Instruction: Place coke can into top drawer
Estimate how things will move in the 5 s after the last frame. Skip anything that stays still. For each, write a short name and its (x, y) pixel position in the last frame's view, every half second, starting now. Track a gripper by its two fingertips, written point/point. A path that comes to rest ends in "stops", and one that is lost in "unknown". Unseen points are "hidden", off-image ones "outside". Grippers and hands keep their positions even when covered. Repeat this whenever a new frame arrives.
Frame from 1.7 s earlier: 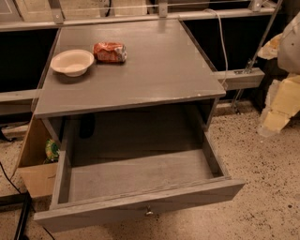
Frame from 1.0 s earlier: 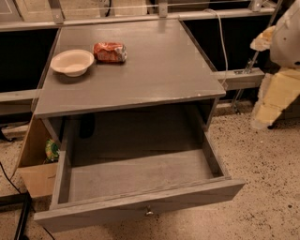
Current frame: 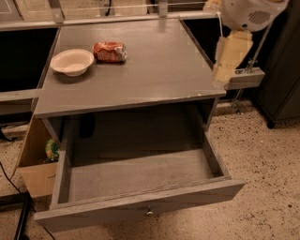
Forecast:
robot gripper with yellow fingers: (218, 86)/(203, 9) (201, 78)/(188, 7) (184, 69)/(172, 5) (180, 64)/(169, 1) (169, 56)/(159, 0) (156, 55)/(148, 1) (143, 53)/(137, 2) (132, 54)/(128, 5) (126, 57)/(127, 11) (124, 58)/(128, 15) (119, 57)/(125, 19)

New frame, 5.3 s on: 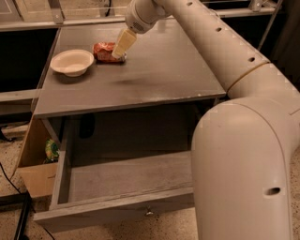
robot gripper with yellow fingers: (115, 57)/(123, 21) (116, 60)/(122, 24) (115, 63)/(122, 28) (114, 65)/(120, 31) (113, 67)/(119, 34) (111, 68)/(117, 36) (109, 67)/(115, 39) (109, 65)/(114, 42) (111, 61)/(114, 46) (112, 61)/(115, 45) (114, 58)/(117, 43)

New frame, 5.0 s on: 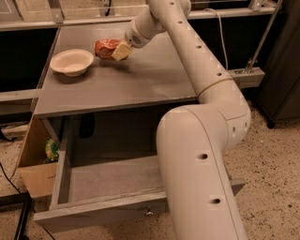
red coke can: (111, 50) (116, 47) (121, 50) (127, 57) (133, 64) (133, 64) (133, 65) (140, 71) (145, 86) (147, 100) (145, 115)
robot gripper with yellow fingers: (114, 58)/(117, 43) (119, 55)/(122, 39) (125, 60)/(129, 42) (131, 68)/(137, 47) (137, 77)/(145, 53) (137, 77)/(145, 53) (138, 78)/(145, 53) (144, 83)/(151, 58) (149, 98)/(157, 72) (152, 113)/(159, 86) (150, 128)/(155, 101)

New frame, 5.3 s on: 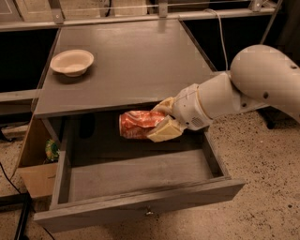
red coke can: (143, 125) (144, 128) (146, 132) (147, 134) (147, 136) (146, 142) (146, 146) (148, 148) (149, 150) (151, 152) (152, 153)
robot gripper with yellow fingers: (149, 138)/(152, 111) (150, 141)/(152, 114) (152, 143)/(153, 118) (152, 145)/(154, 121) (153, 147)/(154, 123) (151, 152)/(152, 129) (151, 156)/(151, 134) (153, 157)/(153, 136) (154, 158)/(155, 137) (156, 161)/(157, 140) (156, 161)/(158, 141)

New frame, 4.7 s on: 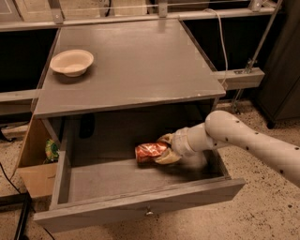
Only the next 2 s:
robot gripper with yellow fingers: (156, 161)/(157, 141) (156, 162)/(158, 141) (156, 162)/(158, 142) (157, 165)/(158, 141) (158, 176)/(157, 138)

